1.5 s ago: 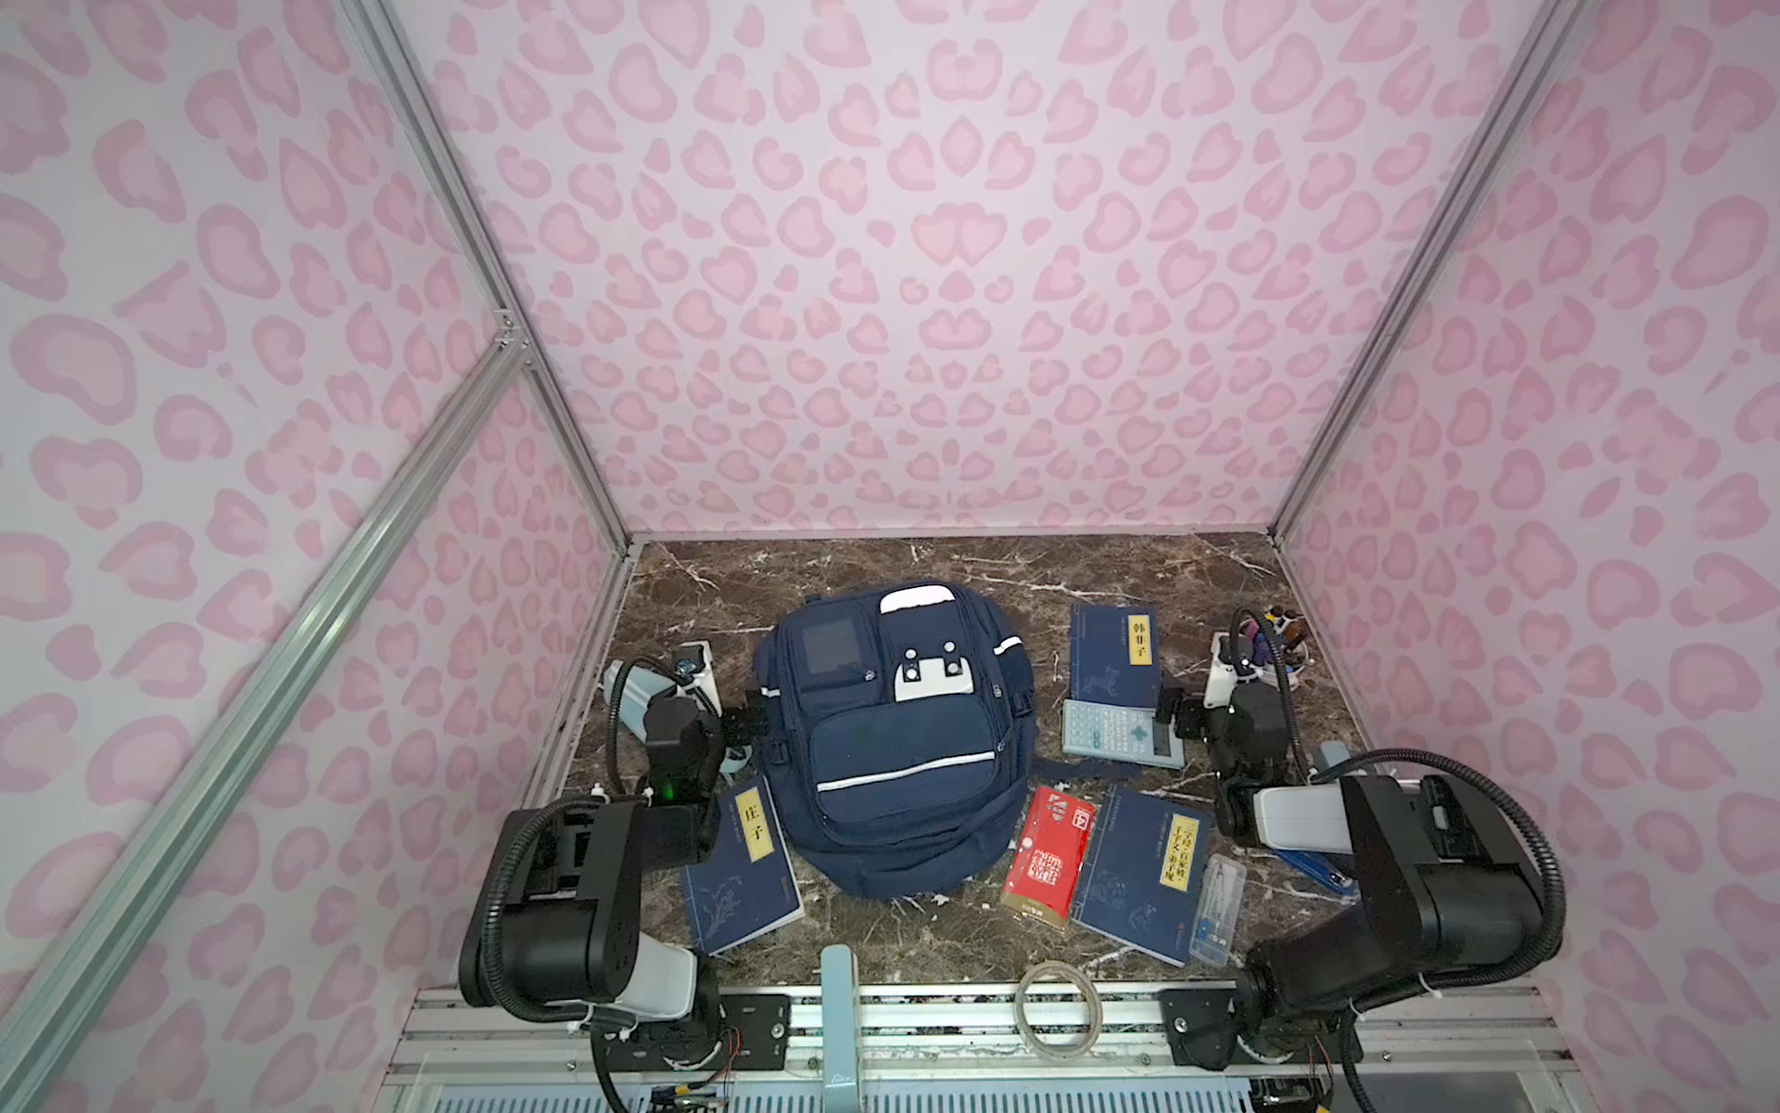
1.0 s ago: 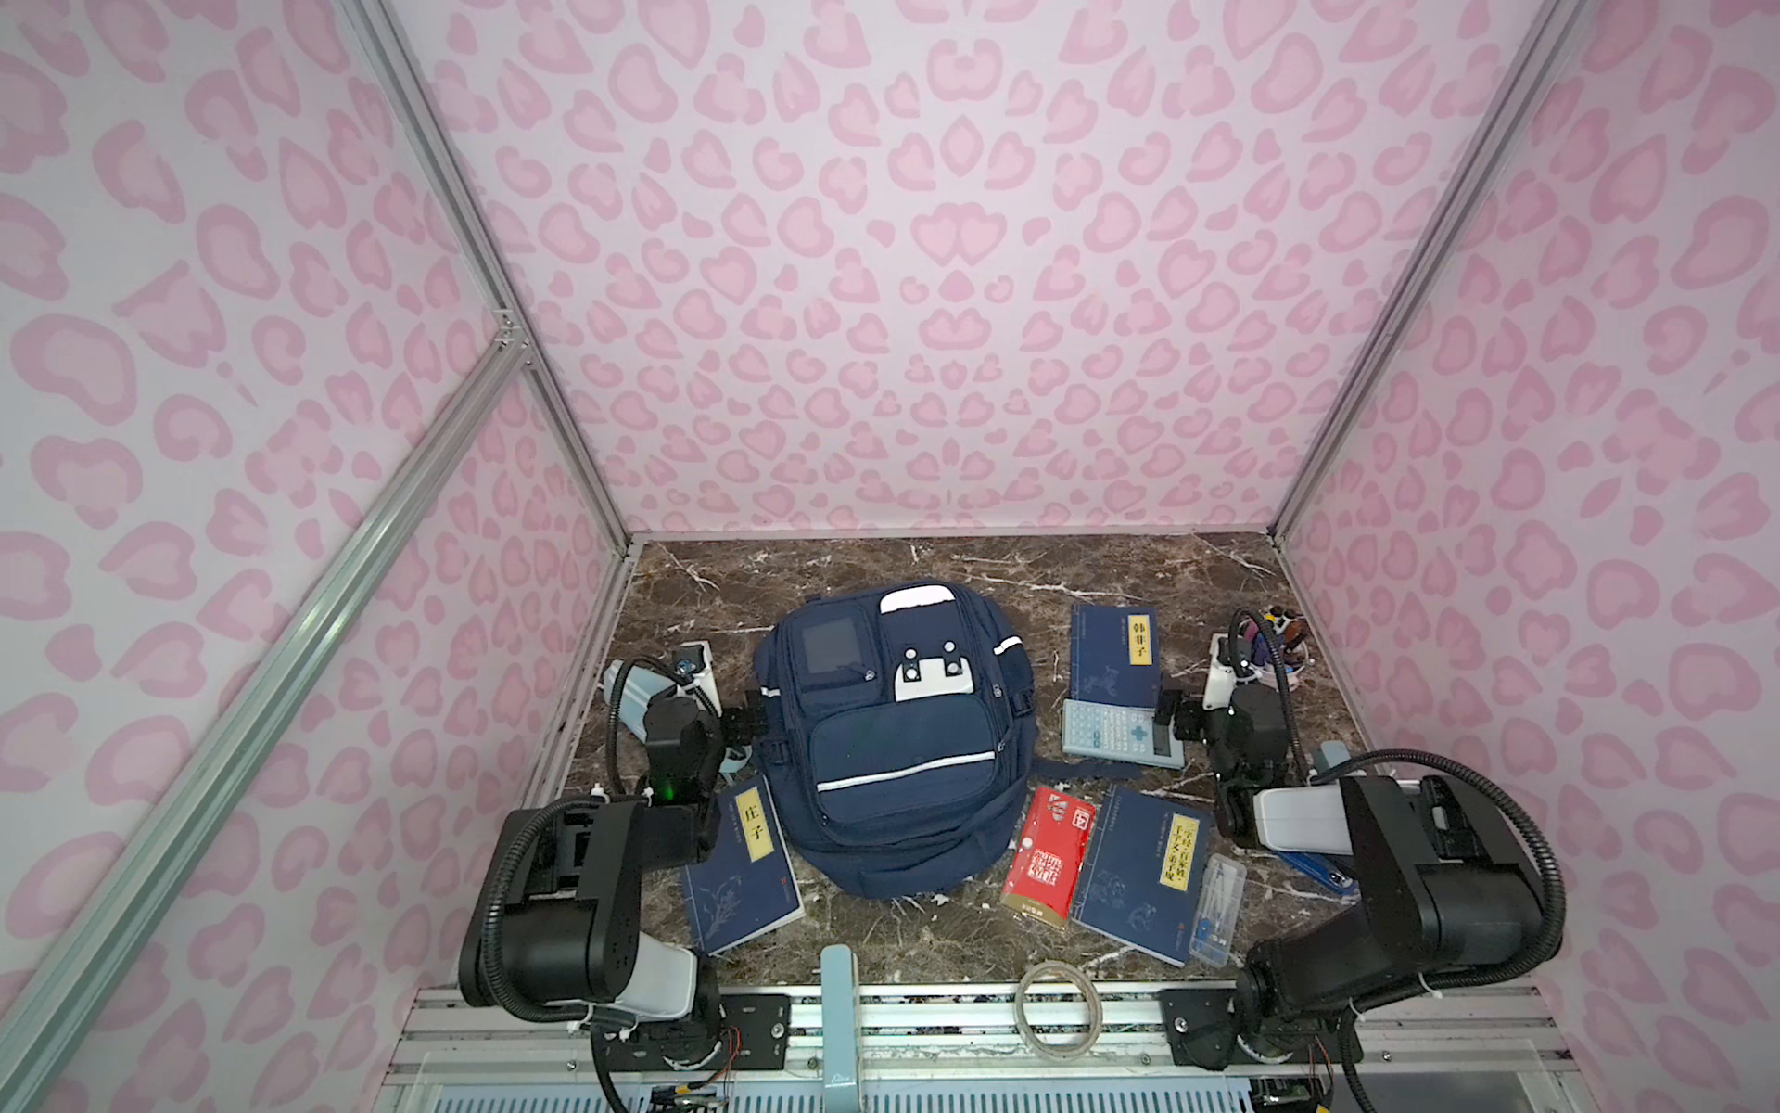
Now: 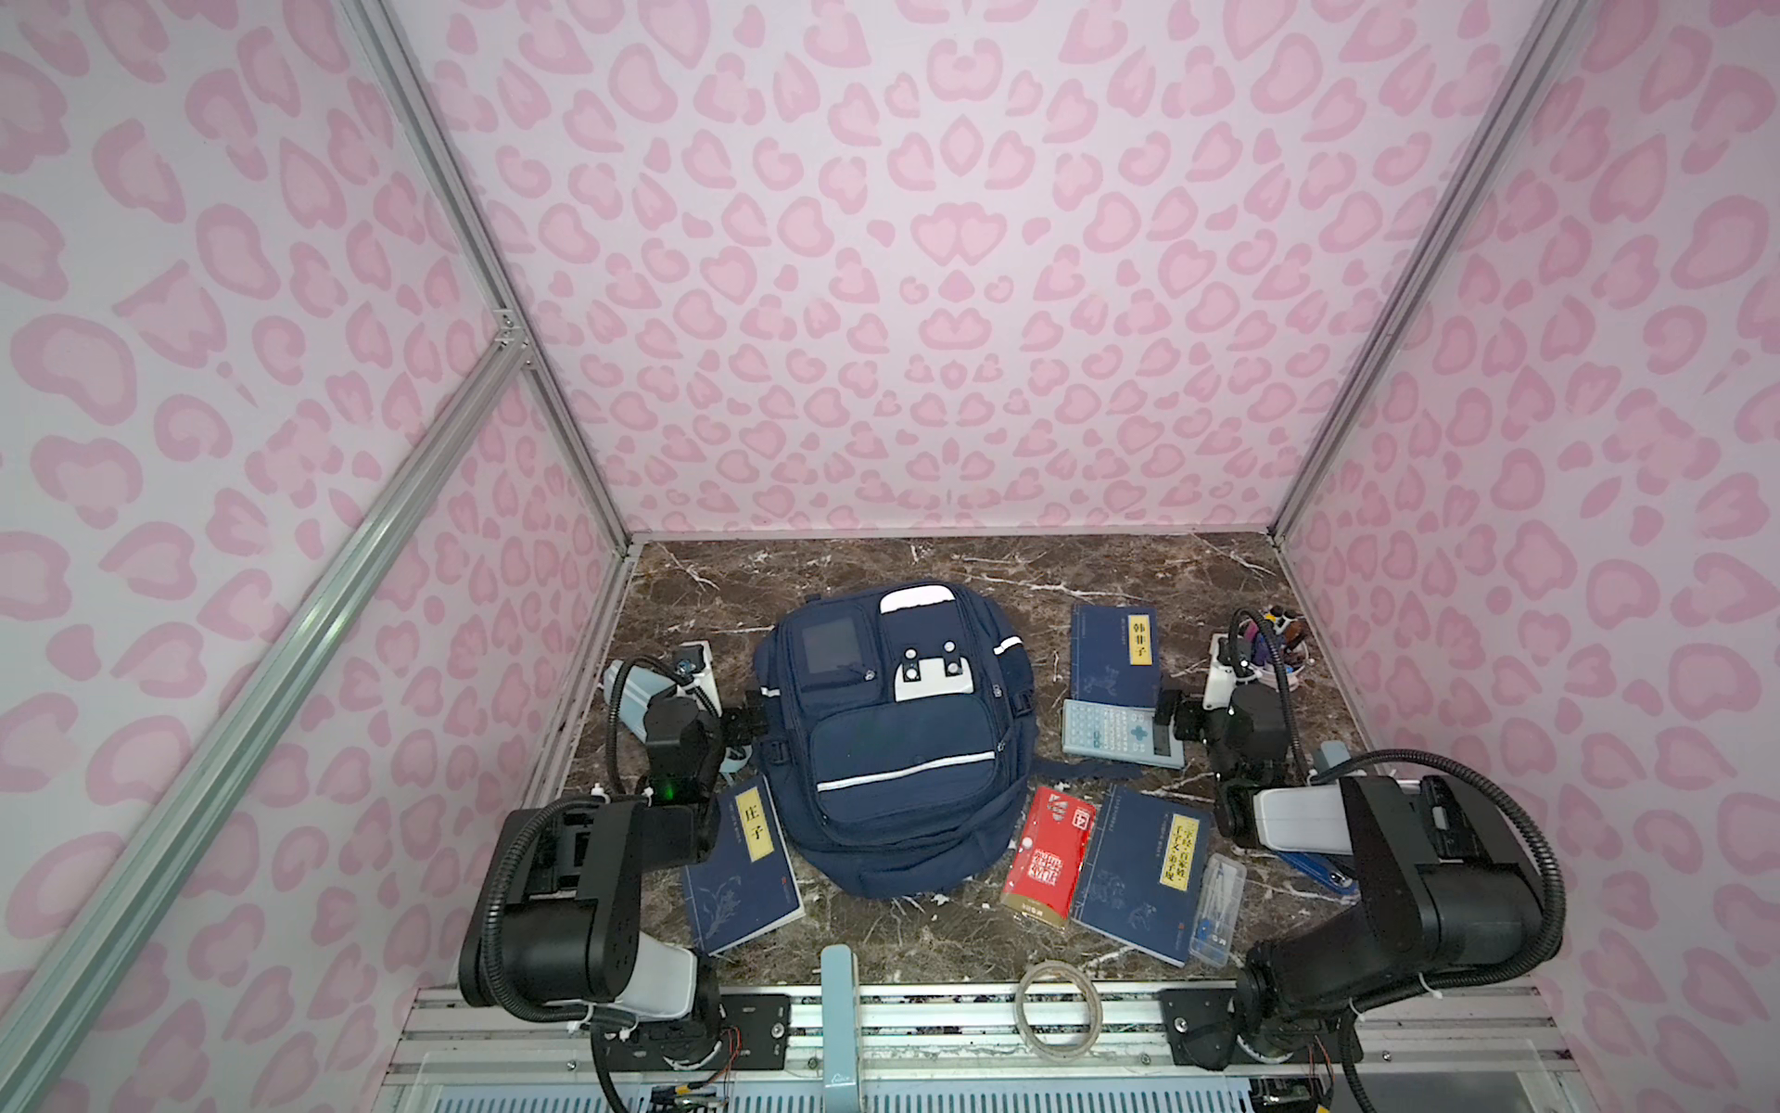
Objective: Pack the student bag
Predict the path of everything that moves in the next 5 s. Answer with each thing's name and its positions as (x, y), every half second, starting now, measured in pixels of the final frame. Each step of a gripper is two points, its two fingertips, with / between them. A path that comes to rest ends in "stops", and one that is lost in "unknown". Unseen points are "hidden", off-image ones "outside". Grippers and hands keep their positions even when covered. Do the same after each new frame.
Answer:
navy backpack: (893, 735) (893, 735) (893, 735) (893, 735) (907, 726) (928, 668) (932, 648) (925, 641) (908, 644) stops
robot's left gripper: (688, 678)/(754, 673) (685, 676)/(751, 671) (718, 660)/(780, 643) (844, 773)/(885, 765) (894, 710)/(911, 707) (918, 643)/(931, 640) (929, 616)/(963, 610) (882, 761)/(922, 755) (848, 734)/(876, 725) (828, 743)/(880, 731) (849, 778)/(883, 770)
robot's right gripper: (1165, 673)/(1233, 675) (1165, 672)/(1234, 674) (1070, 615)/(1125, 611) (975, 631)/(1016, 620) (1018, 639)/(1021, 639) (1043, 650)/(1048, 650) (1034, 675)/(1062, 672) (1043, 641)/(1078, 642) (1032, 698)/(1048, 696) (1031, 707)/(1075, 666) (955, 748)/(963, 703)

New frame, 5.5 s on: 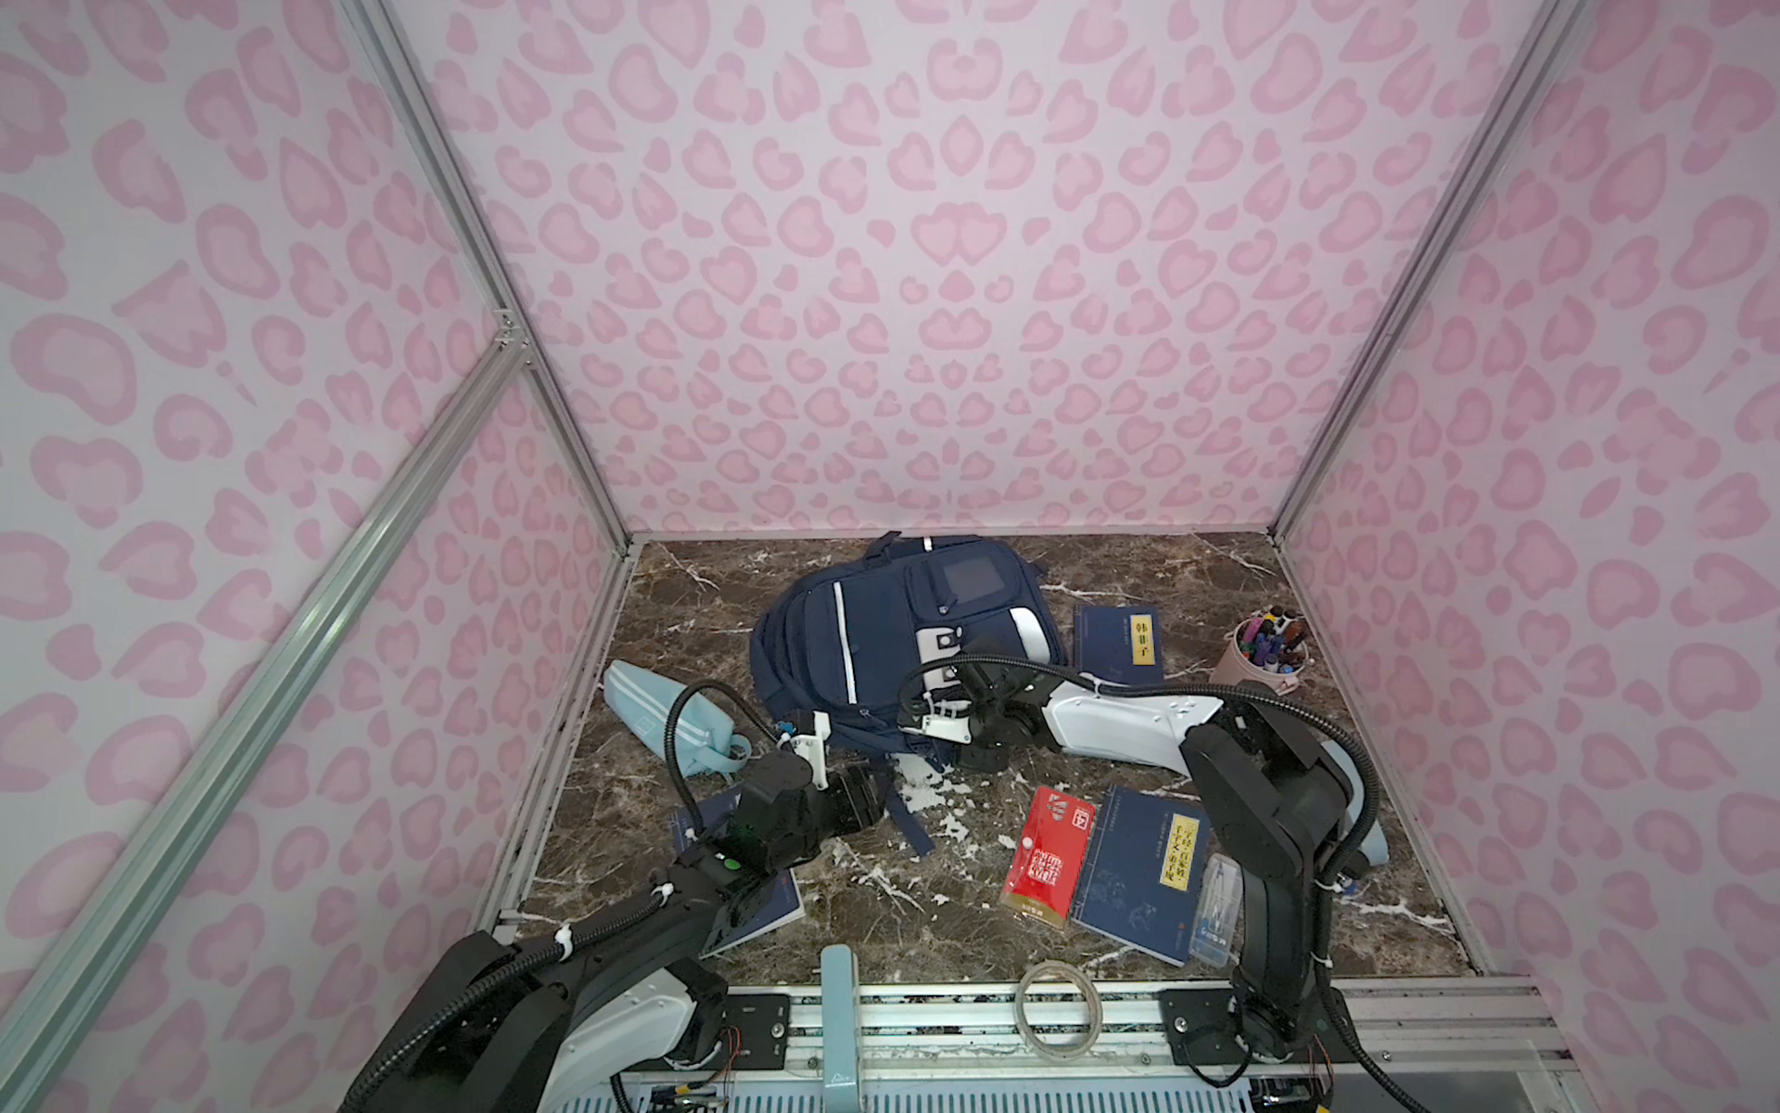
navy backpack: (904, 646) (903, 646) (898, 649) (897, 651) (890, 651) (901, 657) (917, 664) (928, 670) (921, 671) stops
robot's left gripper: (863, 779)/(893, 772) (894, 771)/(919, 772) (907, 750)/(937, 753) (903, 746)/(906, 746) (825, 740)/(827, 740) (858, 767)/(860, 767) (887, 779)/(889, 779) (825, 748)/(827, 748) (879, 783)/(881, 783) (938, 793)/(939, 793) (874, 768)/(875, 767)
robot's right gripper: (955, 760)/(958, 720) (951, 729)/(951, 728) (949, 734)/(949, 734) (954, 733)/(954, 733) (958, 728)/(958, 728) (970, 751)/(983, 701) (904, 764)/(904, 762) (929, 761)/(929, 760) (982, 737)/(989, 705) (943, 789)/(945, 759) (962, 768)/(962, 768)

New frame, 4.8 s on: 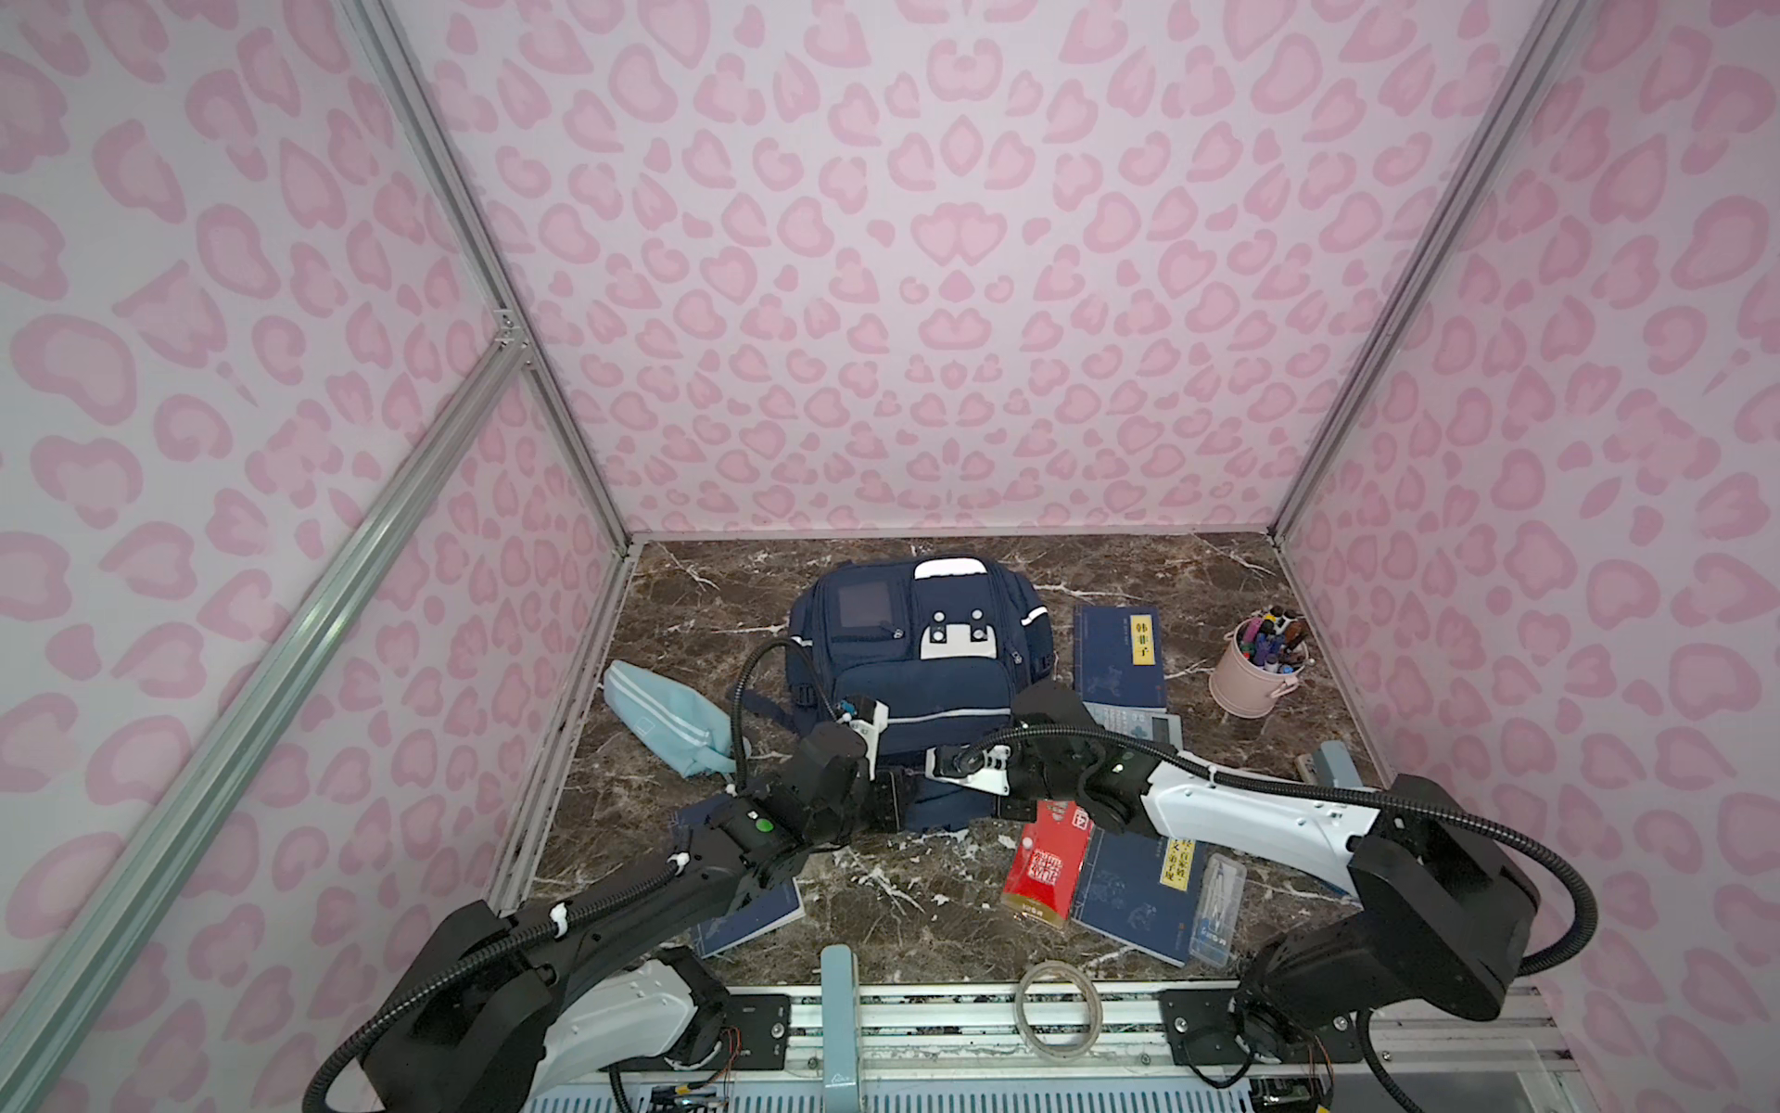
robot's left gripper: (912, 783)/(914, 783) (864, 758)/(866, 758) (917, 791)/(919, 791) (916, 785)/(918, 785) (828, 733)/(830, 732) (826, 726)/(828, 726) (807, 719)/(870, 710) (896, 744)/(950, 745) (980, 779)/(1046, 799) stops
robot's right gripper: (956, 776)/(956, 775) (1007, 731)/(1007, 731) (959, 804)/(974, 728) (938, 781)/(938, 778) (963, 771)/(963, 769) (938, 781)/(939, 772) (974, 756)/(1026, 699) (1147, 749)/(1217, 768) (1147, 797)/(1213, 828) (1146, 823)/(1192, 847) (1167, 832)/(1169, 833)

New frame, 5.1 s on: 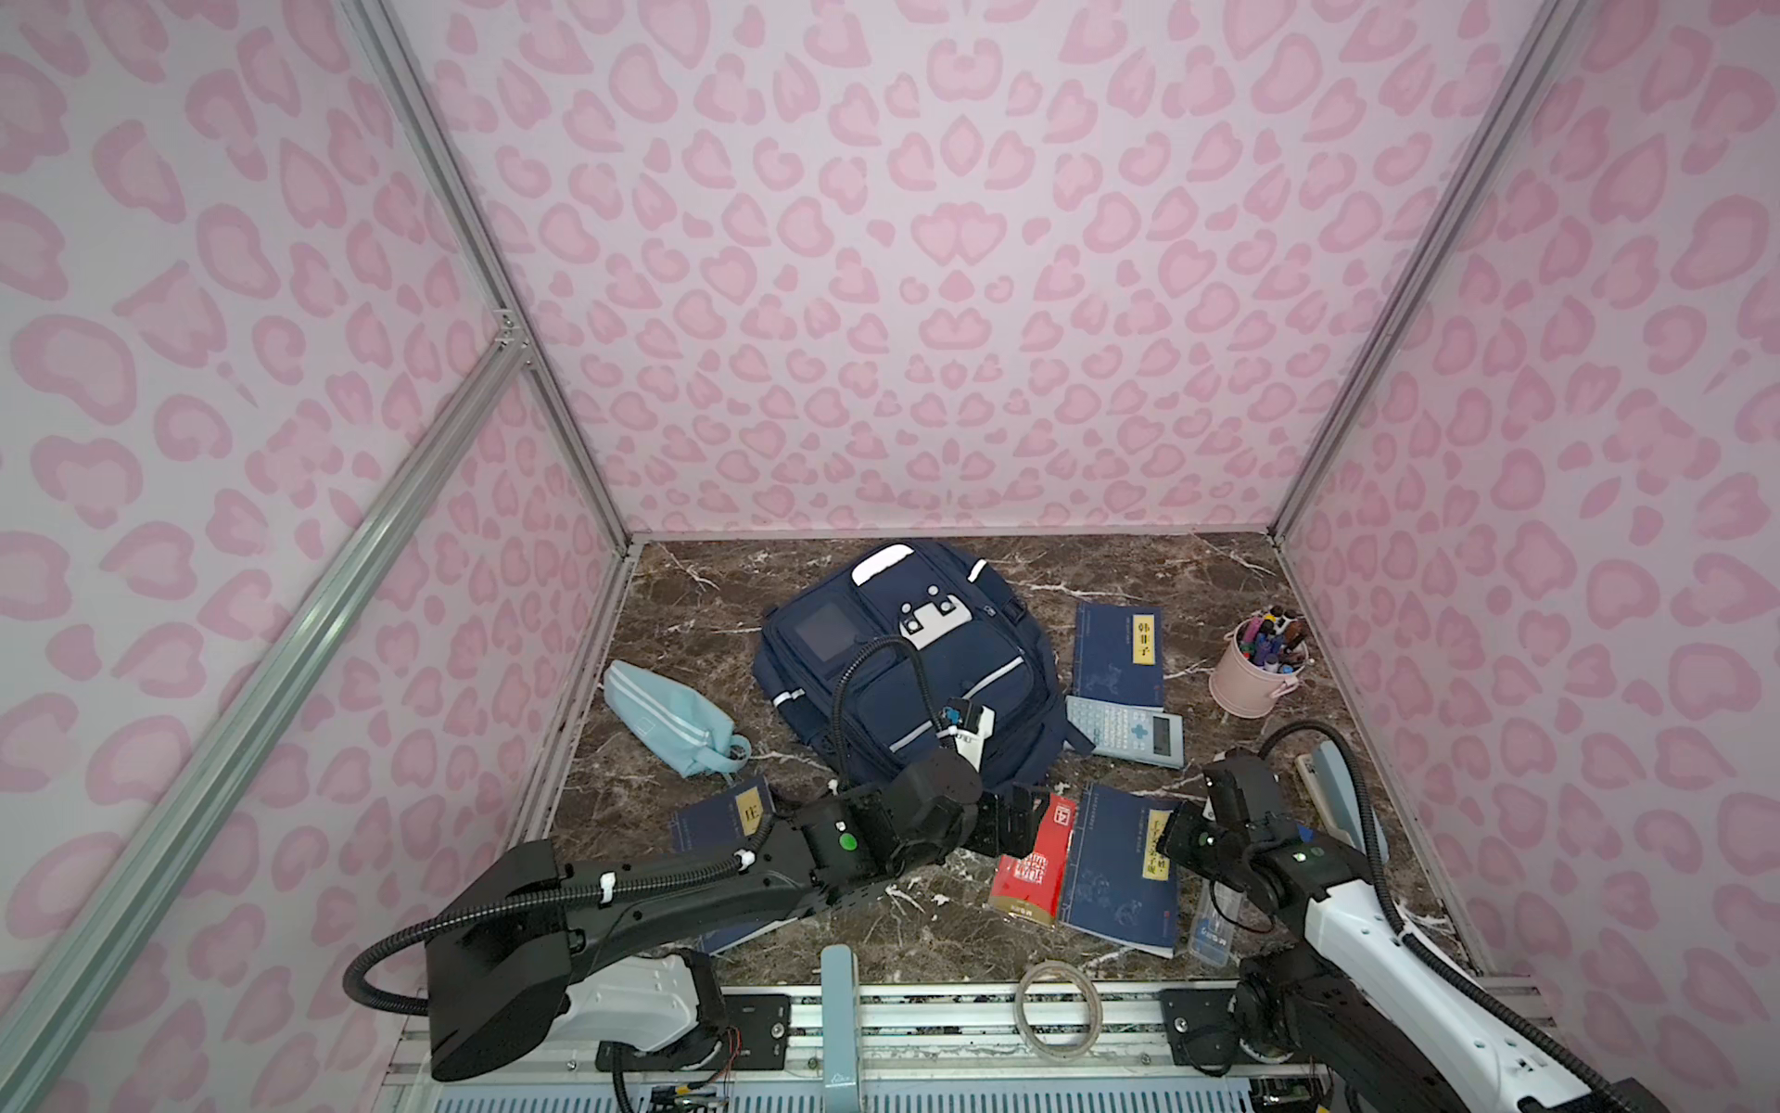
blue book with yellow label: (1121, 868) (1101, 835) (1080, 802) (1043, 787) (1025, 790) (1031, 785) (1097, 732) (1115, 738) (1071, 749) (991, 711) hidden
robot's left gripper: (980, 780)/(1048, 799) (988, 779)/(1046, 802) (1015, 778)/(1060, 810) (1033, 785)/(1036, 788) (1003, 790)/(1004, 794) (995, 777)/(997, 781) (927, 711)/(974, 728) (951, 708)/(993, 734) (965, 671)/(968, 672) (949, 627)/(951, 628) (930, 610)/(932, 611)
robot's right gripper: (1168, 832)/(1168, 832) (1166, 772)/(1168, 773) (1124, 740)/(1126, 740) (1083, 759)/(1105, 753) (1047, 777)/(1054, 742) (1042, 755)/(1042, 754) (1114, 695)/(1117, 695) (1136, 701)/(1139, 702) (1104, 722)/(1106, 723) (1031, 689)/(1032, 690) (924, 634)/(926, 637)

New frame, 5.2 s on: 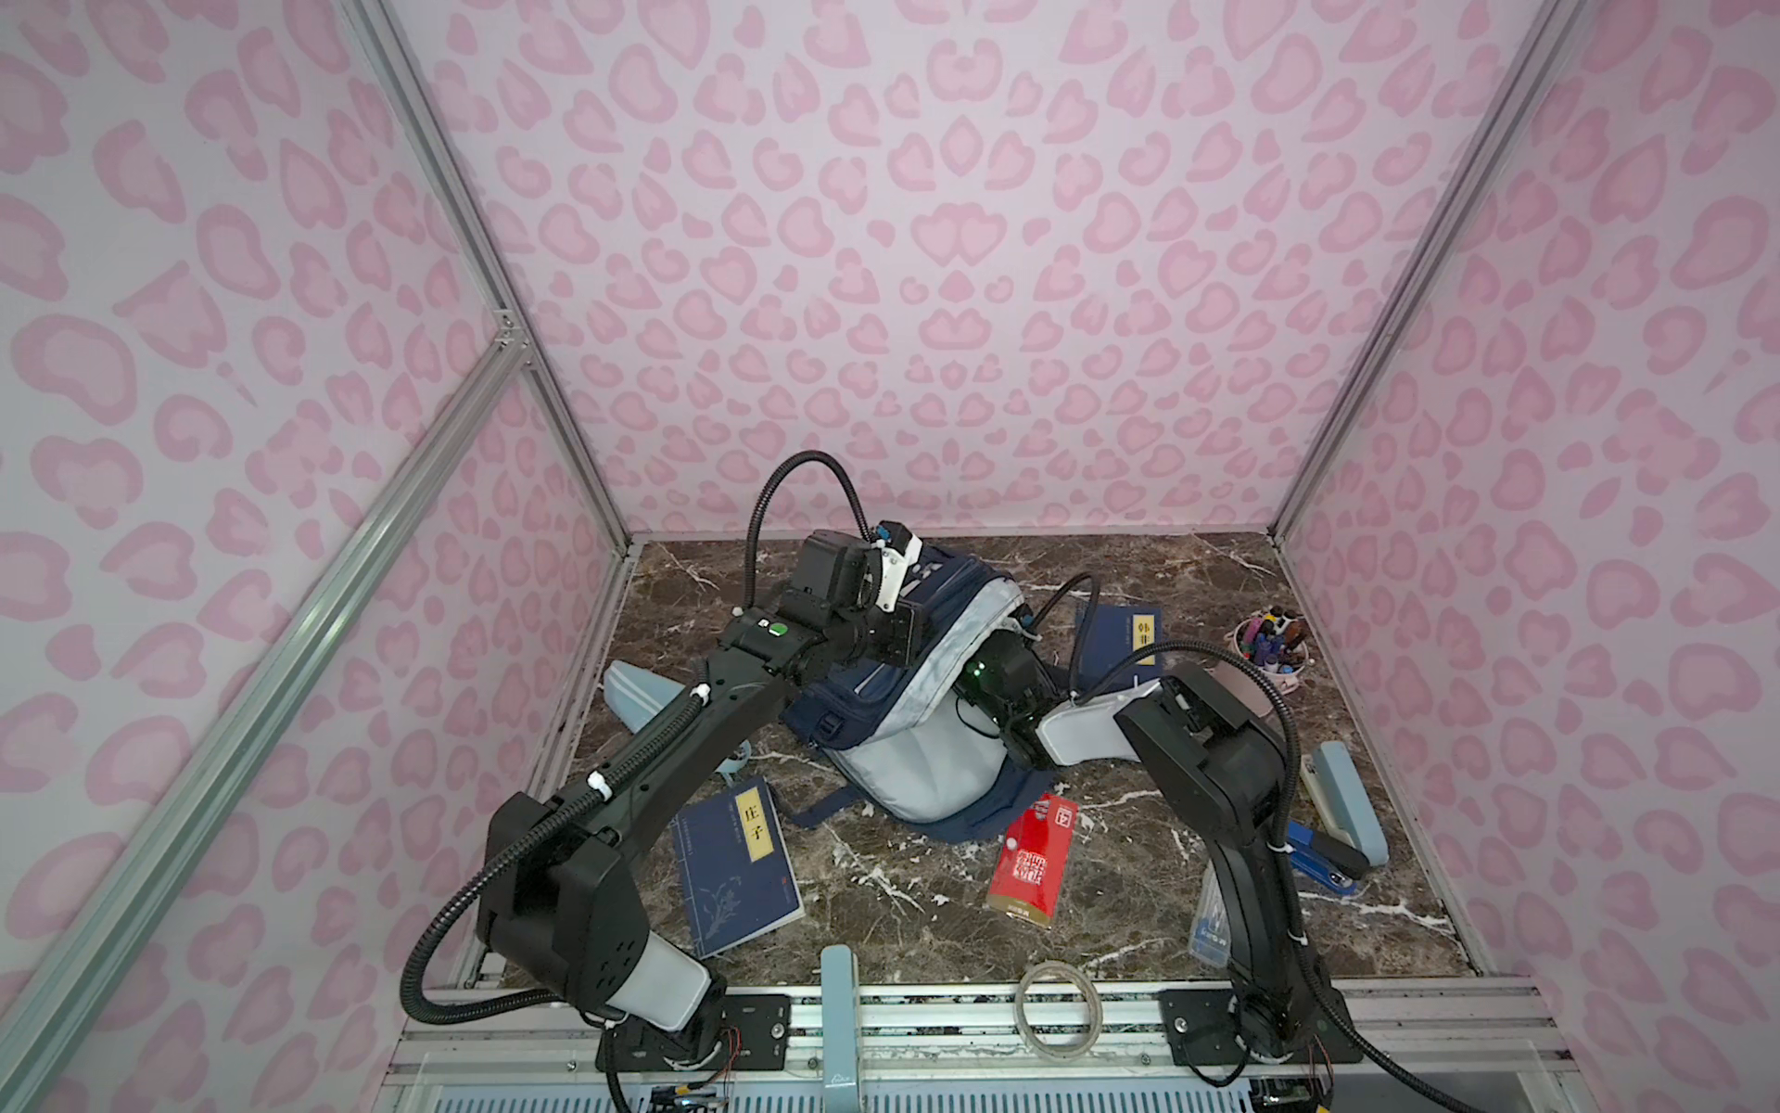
blue book with yellow label: (737, 865) (737, 865) (737, 865) (737, 865) (737, 865) (738, 864) (744, 858) (751, 859) (764, 853) (772, 849) (813, 795)
robot's left gripper: (926, 620)/(928, 621) (929, 622)/(931, 622) (866, 647)/(928, 641) (742, 774)/(804, 746) (688, 867)/(732, 811) (678, 873)/(717, 821) (687, 860)/(720, 813) (699, 859)/(733, 815) (711, 853)/(744, 811) (711, 853)/(744, 811) (754, 796)/(791, 764)
robot's right gripper: (920, 618)/(941, 644) (968, 662)/(1000, 679) (971, 761)/(1026, 755) (866, 833)/(919, 802) (804, 874)/(852, 838) (773, 865)/(812, 840) (775, 840)/(786, 835) (787, 833)/(788, 832) (795, 827)/(806, 823) (792, 829)/(792, 829) (834, 778)/(835, 778)

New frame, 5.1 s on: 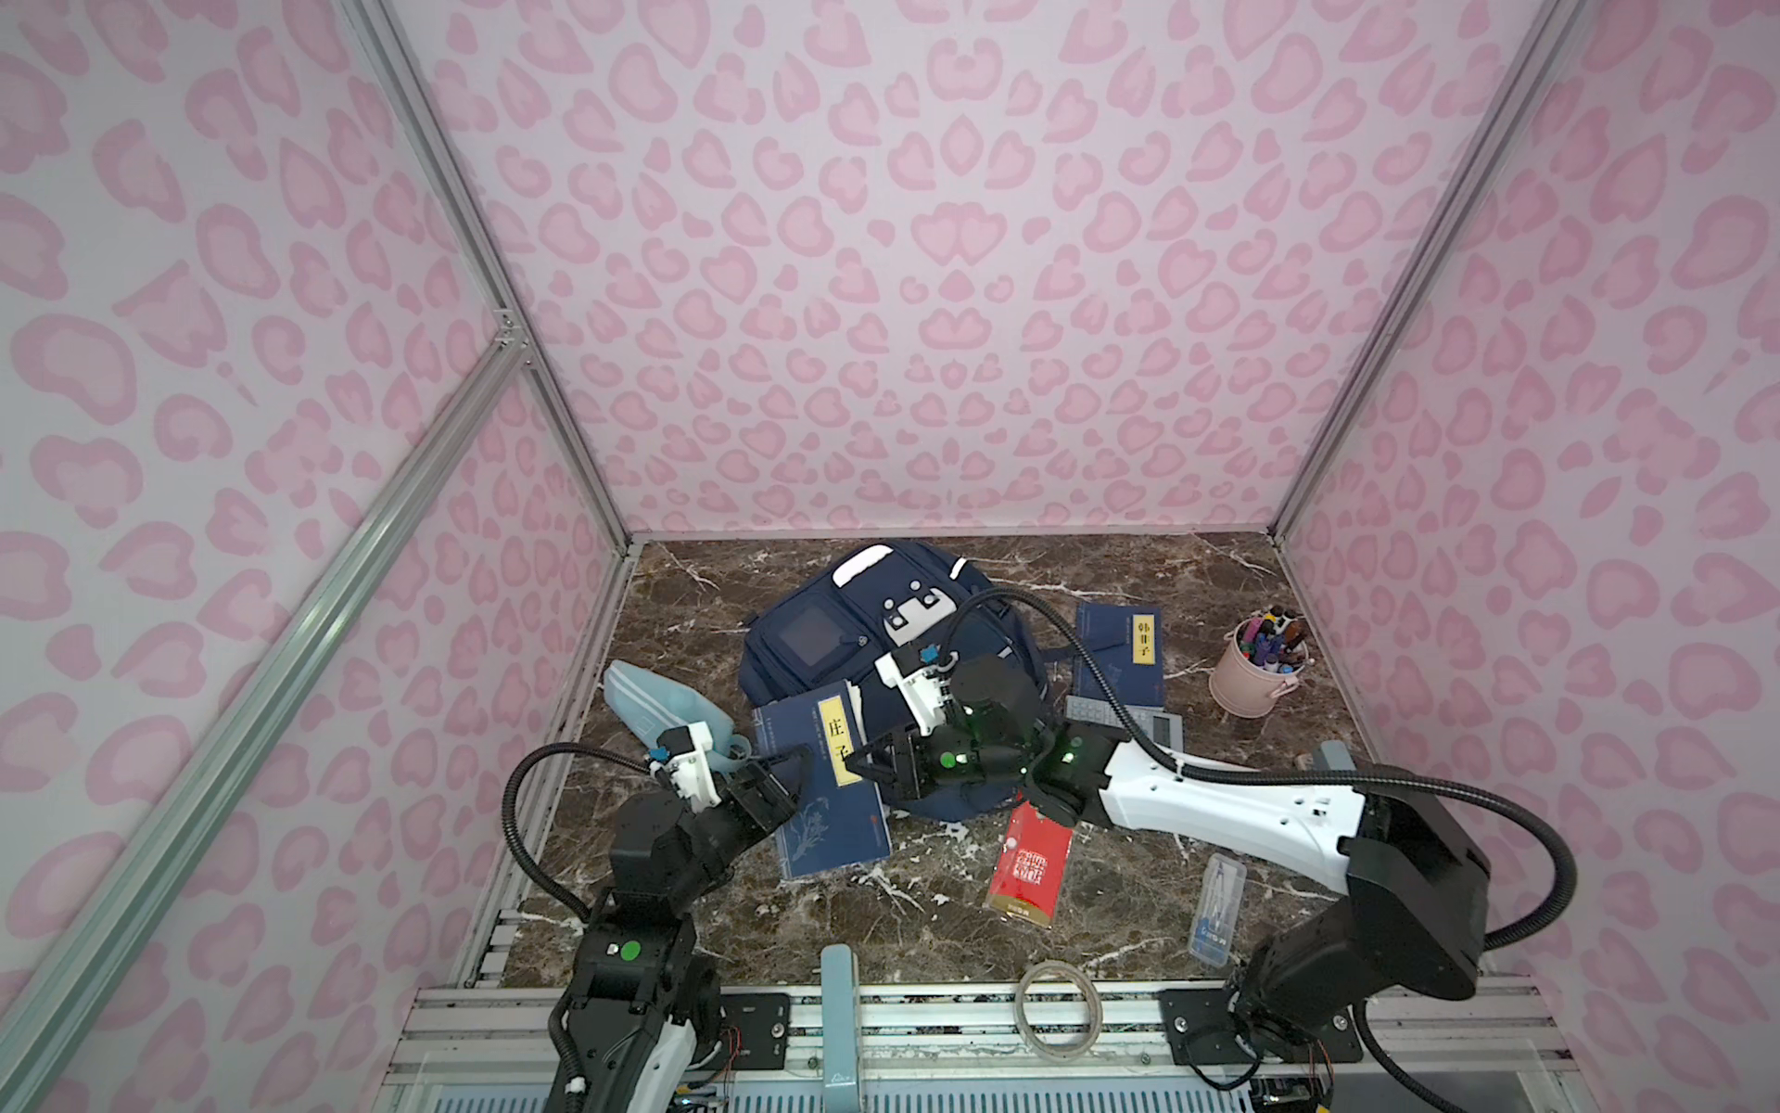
blue book with yellow label: (823, 782) (843, 774) (865, 764) (954, 737) (1099, 696) (1135, 714) hidden hidden hidden hidden hidden
robot's left gripper: (774, 778)/(808, 754) (838, 760)/(854, 759) (873, 751)/(887, 752) (850, 730)/(892, 728) (897, 703)/(948, 713) (948, 707)/(993, 732) (956, 660)/(959, 662) (925, 624)/(928, 625) (920, 618)/(922, 619) (920, 631)/(923, 631) (917, 684)/(925, 685)
robot's right gripper: (846, 768)/(848, 767) (880, 759)/(891, 752) (891, 768)/(902, 754) (954, 727)/(955, 726) (1107, 697)/(1110, 698) (1143, 715)/(1146, 717) (1098, 720)/(1100, 722) (975, 671)/(977, 673) (886, 640)/(898, 653) (912, 679)/(936, 696) (980, 730)/(1027, 739)

